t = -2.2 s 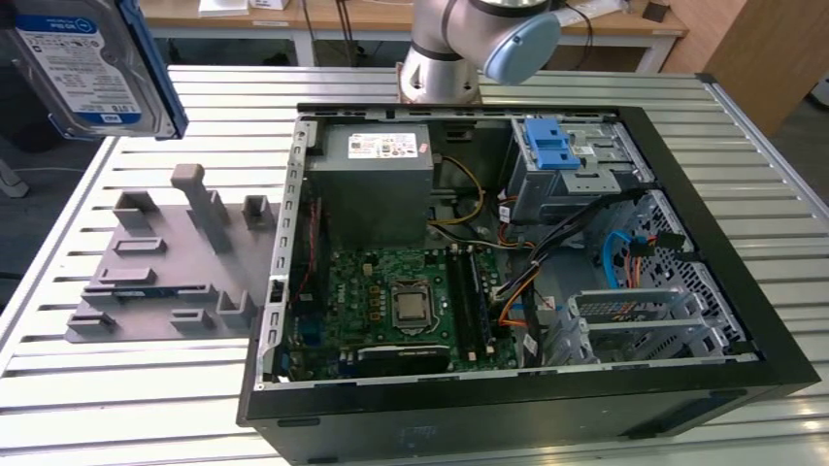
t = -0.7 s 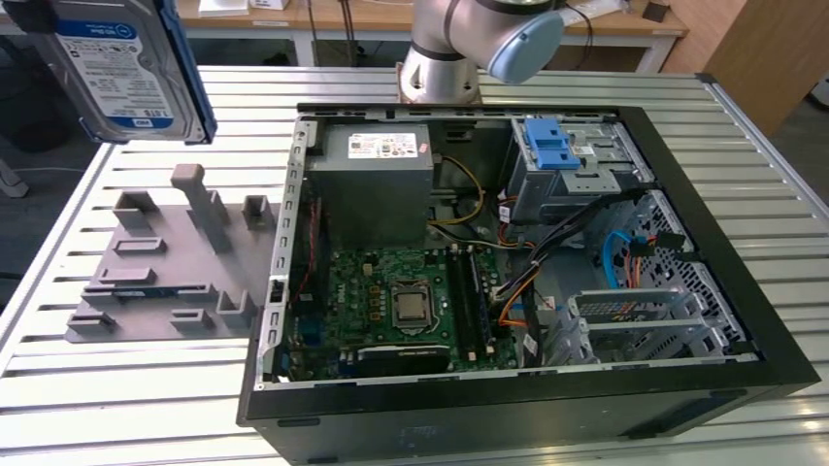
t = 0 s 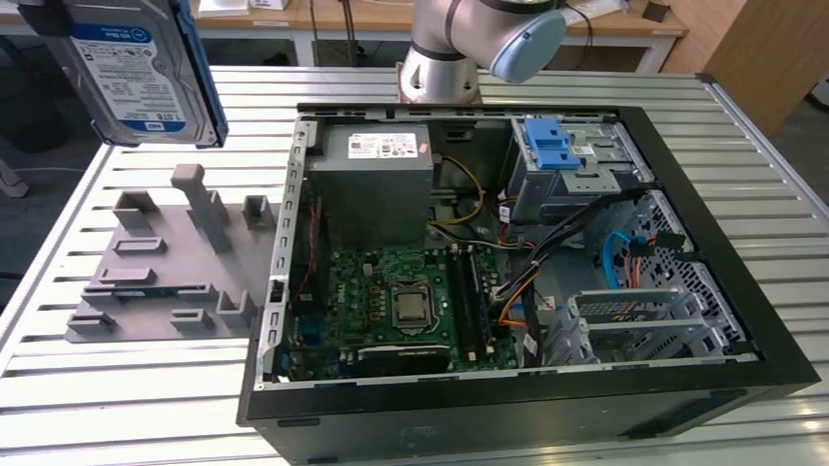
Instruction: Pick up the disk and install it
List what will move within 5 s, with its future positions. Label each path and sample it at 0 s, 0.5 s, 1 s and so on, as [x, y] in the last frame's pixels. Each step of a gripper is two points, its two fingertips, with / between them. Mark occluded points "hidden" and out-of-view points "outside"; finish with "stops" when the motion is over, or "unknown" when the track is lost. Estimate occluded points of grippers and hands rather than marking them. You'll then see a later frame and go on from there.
hard disk in blue caddy: [136, 73] [145, 75] [154, 76] [162, 77] [168, 78] [172, 79] [177, 82] [181, 86] [190, 90] [201, 91] [212, 91]
gripper: [80, 21]/[64, 38] [90, 22]/[75, 40] [103, 23]/[88, 41] [113, 23]/[99, 41] [118, 24]/[103, 41] [122, 25]/[108, 43] [124, 30]/[111, 48] [128, 34]/[114, 53] [139, 37]/[126, 56] [153, 38]/[140, 56] [163, 38]/[151, 57]

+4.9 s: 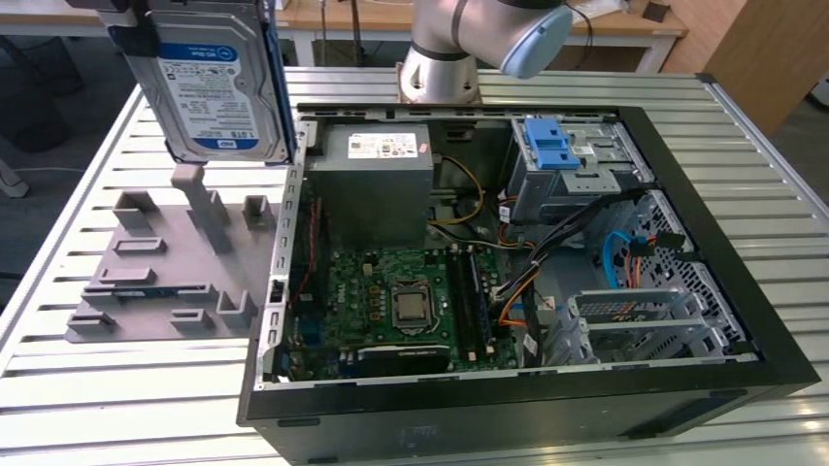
hard disk in blue caddy: [210, 91] [221, 91] [232, 91] [244, 91] [256, 91] [268, 91] [283, 91] [298, 91] [312, 92] [319, 94] [324, 95]
gripper: [161, 38]/[149, 57] [172, 39]/[160, 57] [184, 39]/[173, 58] [197, 39]/[187, 58] [211, 40]/[201, 58] [224, 40]/[216, 59] [239, 41]/[232, 59] [255, 41]/[248, 60] [269, 42]/[263, 60] [277, 43]/[271, 62] [281, 46]/[276, 64]

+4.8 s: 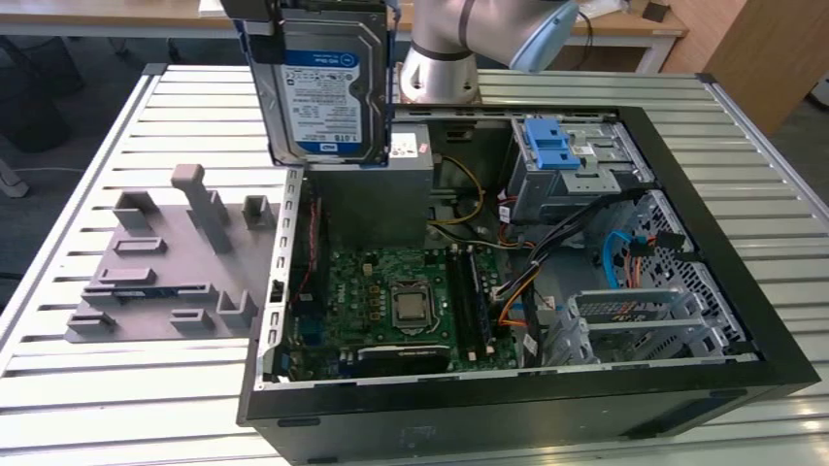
hard disk in blue caddy: [323, 95] [326, 97] [330, 99] [334, 101] [339, 102] [348, 103] [357, 104] [366, 105] [375, 106] [386, 107] [396, 108]
gripper: [280, 45]/[274, 63] [285, 47]/[279, 66] [286, 49]/[282, 67] [287, 53]/[283, 72] [293, 56]/[290, 75] [301, 56]/[298, 76] [312, 57]/[309, 77] [321, 58]/[319, 78] [329, 60]/[328, 80] [338, 62]/[337, 82] [349, 64]/[348, 84]

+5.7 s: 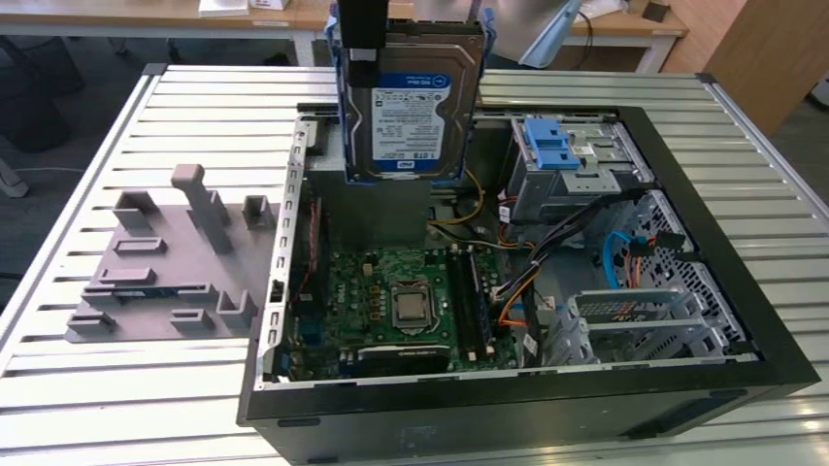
hard disk in blue caddy: [411, 109] [422, 110] [432, 111] [438, 112] [442, 114] [447, 116] [454, 119] [459, 126] [462, 134] [465, 146] [468, 157]
gripper: [366, 65]/[366, 86] [378, 67]/[379, 87] [388, 68]/[389, 88] [395, 70]/[397, 90] [398, 70]/[400, 91] [404, 72]/[406, 92] [412, 74]/[414, 94] [414, 79]/[417, 100] [417, 89]/[420, 111] [418, 99]/[421, 122] [421, 112]/[424, 136]

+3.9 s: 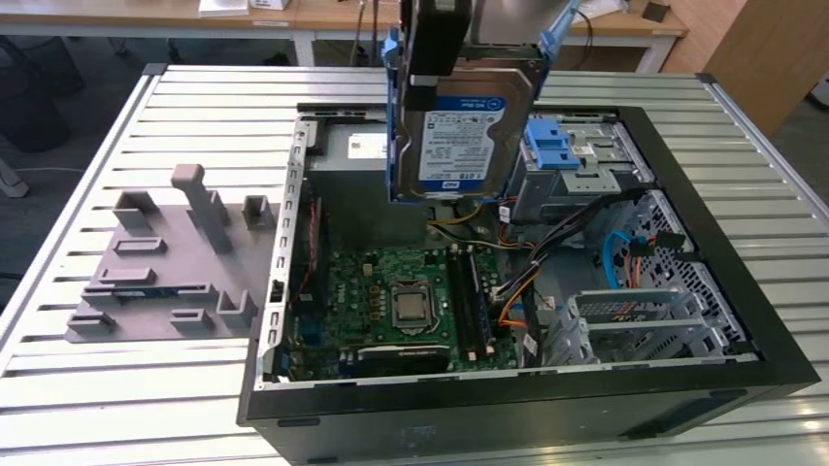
hard disk in blue caddy: [461, 132] [464, 143] [468, 155] [476, 162] [488, 167] [500, 170] [503, 179] [508, 190] [515, 203] [531, 211] [547, 216]
gripper: [417, 87]/[419, 109] [418, 97]/[421, 119] [420, 109]/[424, 133] [428, 117]/[431, 142] [443, 119]/[448, 144] [454, 123]/[459, 148] [456, 131]/[461, 157] [459, 143]/[465, 171] [465, 156]/[471, 185] [484, 165]/[491, 195] [498, 169]/[506, 199]

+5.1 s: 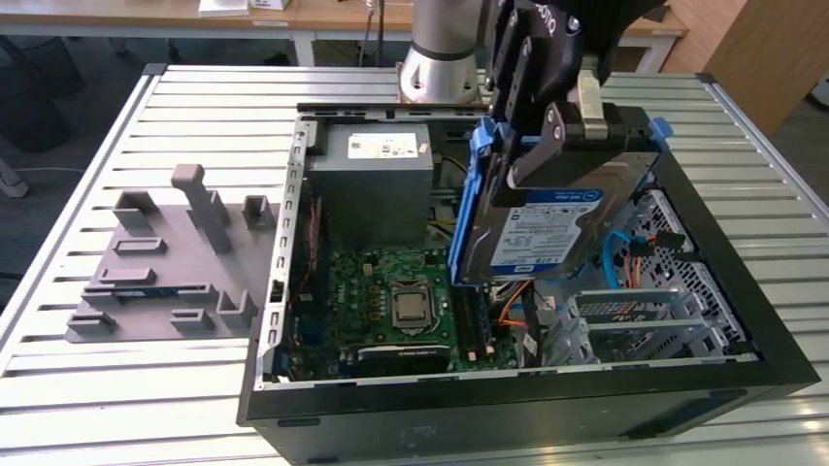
hard disk in blue caddy: [548, 216] [553, 221] [559, 225] [567, 228] [573, 231] [580, 235] [586, 239] [593, 241] [602, 242] [611, 243] [617, 243]
gripper: [499, 169]/[507, 199] [504, 173]/[513, 204] [511, 179]/[520, 210] [520, 181]/[530, 211] [527, 181]/[537, 212] [531, 184]/[541, 215] [538, 191]/[548, 223] [547, 195]/[559, 227] [557, 195]/[569, 227] [567, 196]/[579, 228] [577, 197]/[591, 229]

